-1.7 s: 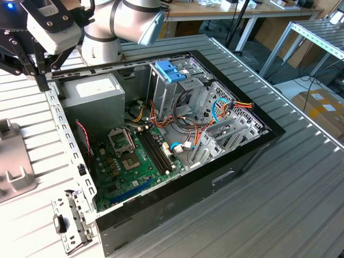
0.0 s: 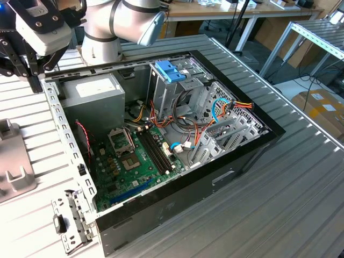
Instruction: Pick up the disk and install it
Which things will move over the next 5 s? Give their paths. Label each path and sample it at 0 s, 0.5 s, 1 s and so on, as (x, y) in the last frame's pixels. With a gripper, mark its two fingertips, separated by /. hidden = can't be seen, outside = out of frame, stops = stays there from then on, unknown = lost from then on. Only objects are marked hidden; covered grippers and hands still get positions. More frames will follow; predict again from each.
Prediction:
gripper: (39, 94)/(39, 94) (31, 95)/(31, 95) (29, 96)/(29, 96) (26, 96)/(26, 97) (24, 97)/(23, 97) (19, 98)/(19, 98) (16, 99)/(16, 99) (14, 99)/(14, 99) (11, 100)/(11, 100) (9, 100)/(9, 100) (8, 101)/(7, 101)

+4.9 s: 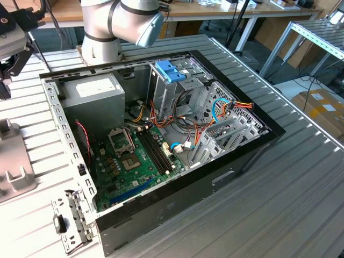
gripper: (8, 100)/(8, 100) (5, 101)/(5, 101) (3, 101)/(2, 102) (0, 102)/outside outside outside outside outside outside outside outside

